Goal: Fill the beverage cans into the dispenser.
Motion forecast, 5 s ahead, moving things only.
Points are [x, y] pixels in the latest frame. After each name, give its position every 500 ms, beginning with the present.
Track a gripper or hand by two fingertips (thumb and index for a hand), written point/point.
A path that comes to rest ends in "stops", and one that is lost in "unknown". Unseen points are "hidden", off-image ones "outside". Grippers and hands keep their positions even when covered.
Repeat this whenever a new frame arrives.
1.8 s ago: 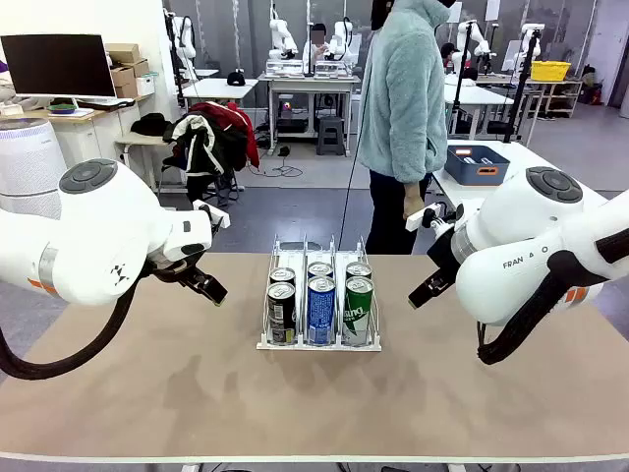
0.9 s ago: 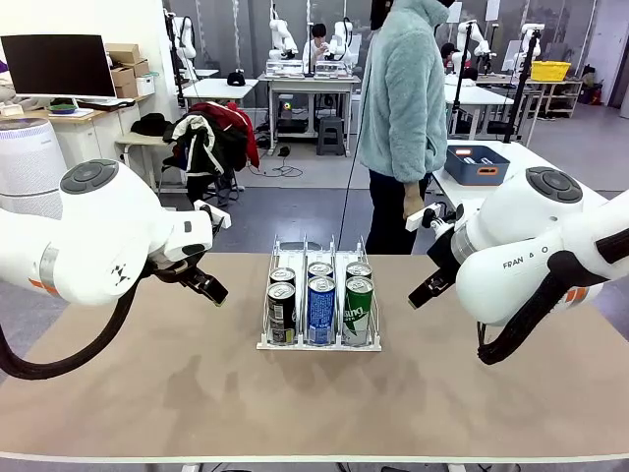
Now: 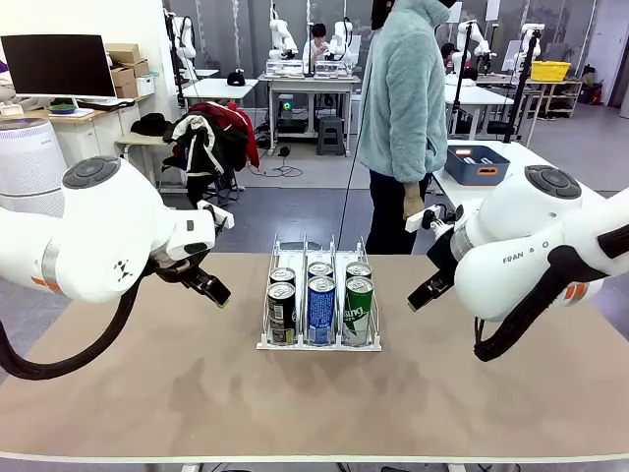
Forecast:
robot's left gripper: [220, 306]/[189, 285] [219, 291]/[197, 270] [207, 237]/[201, 216] [199, 213]/[194, 192] [192, 195]/[182, 175] [185, 143]/[172, 122] stops
robot's right gripper: [444, 282]/[414, 302] [448, 270]/[419, 284] [443, 217]/[427, 230] [446, 200]/[429, 213] [453, 176]/[436, 189] [463, 120]/[444, 132] [462, 119]/[443, 132] [462, 120]/[443, 132] [462, 120]/[443, 132] [463, 109]/[446, 121] [469, 72]/[453, 83]

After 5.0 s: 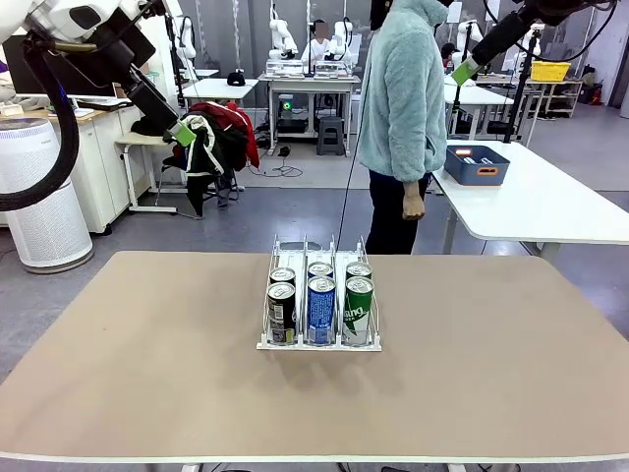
robot's left gripper: [187, 140]/[174, 119] [187, 140]/[174, 119] [190, 134]/[176, 113] [188, 97]/[178, 82] [188, 90]/[178, 75] [187, 66]/[177, 51] [188, 56]/[177, 40] stops
robot's right gripper: [469, 72]/[453, 83] [469, 73]/[452, 85] [470, 72]/[452, 83] [481, 56]/[464, 65] [483, 55]/[466, 63] [483, 55]/[466, 63] [483, 55]/[466, 63] [493, 44]/[474, 50] [501, 42]/[480, 49] stops

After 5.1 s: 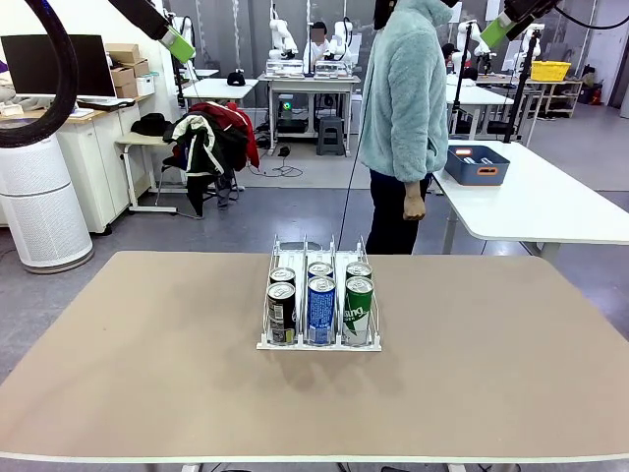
hand on the left: [424, 214]/[419, 219] [424, 214]/[419, 219] [424, 214]/[419, 219] [424, 214]/[419, 219] [424, 214]/[419, 219] [424, 214]/[419, 219] [424, 214]/[419, 219] [424, 214]/[419, 219] [423, 214]/[418, 219] [447, 190]/[442, 196] [487, 158]/[485, 166]

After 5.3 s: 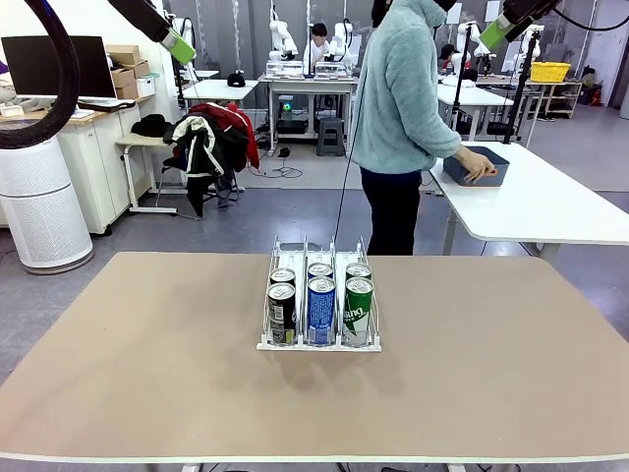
blue beverage can: hidden hidden hidden [355, 173] [314, 177] [311, 185] [314, 185] [322, 178] [297, 144] [247, 95] [213, 103]
blue-gray plastic bin: [477, 165] [466, 154] [418, 166] [371, 178] [321, 183] [320, 193] [326, 192] [331, 187] [334, 184] stops
green beverage can: hidden [478, 153] hidden hidden hidden [312, 194] [317, 190] hidden hidden hidden hidden
hand on the left: [491, 164]/[494, 172] [467, 147]/[465, 161] [394, 155]/[394, 170] [320, 163]/[323, 178] [269, 166]/[264, 178] [265, 178]/[260, 189] [282, 163]/[287, 166] [311, 158]/[315, 167] [289, 142]/[300, 155] [229, 107]/[259, 115] [196, 118]/[232, 101]
hand on the right: outside [460, 134]/[466, 137] [434, 147]/[445, 147] [409, 160]/[424, 157] [371, 170]/[380, 177] [369, 178]/[380, 185] [373, 177]/[388, 181] [379, 173]/[392, 179] [383, 170]/[395, 180] stops

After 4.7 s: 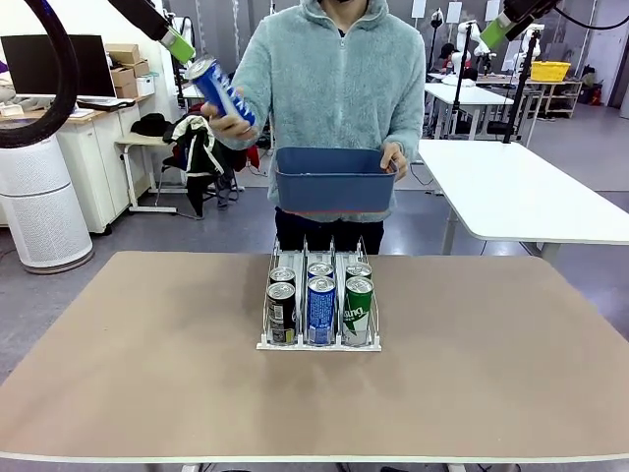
blue beverage can: [222, 94] [206, 108] [203, 112] [208, 114] [206, 113] [202, 112] [198, 111] [194, 109] [192, 109] stops
hand on the left: [204, 108]/[241, 94] [191, 125]/[226, 106] [187, 126]/[223, 106] [190, 127]/[227, 106] [189, 127]/[225, 105] [184, 126]/[220, 104] [180, 124]/[216, 103] [176, 123]/[211, 102] [174, 123]/[209, 101] stops
robot's left gripper: [187, 55]/[177, 40] [186, 57]/[175, 41] [178, 76]/[164, 56] [175, 90]/[161, 69] [174, 98]/[159, 75] [180, 103]/[163, 79] [184, 103]/[167, 80] [184, 105]/[166, 83] [187, 107]/[170, 86] [188, 110]/[170, 89] [182, 116]/[178, 110]

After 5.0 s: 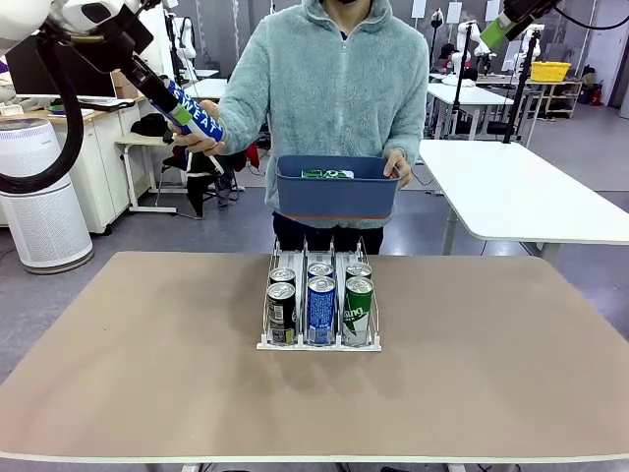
blue beverage can: [189, 112] [187, 112] [187, 112] [188, 112] [188, 113] [188, 113] [187, 115] [187, 116] [188, 122] [194, 146] [199, 178]
hand on the left: [170, 125]/[205, 103] [168, 126]/[203, 104] [168, 125]/[204, 103] [169, 126]/[205, 104] [169, 126]/[205, 104] [174, 130]/[208, 111] [196, 149]/[218, 145] [219, 169]/[229, 178] [253, 175]/[249, 195] [283, 165]/[270, 191] [282, 165]/[269, 191]
robot's left gripper: [182, 116]/[178, 110] [181, 112]/[177, 108] [184, 116]/[173, 103] [184, 117]/[174, 104] [184, 117]/[174, 104] [184, 117]/[174, 104] [184, 117]/[174, 104] [184, 118]/[174, 104] [184, 118]/[174, 105] [192, 143]/[180, 130] [203, 181]/[186, 168]

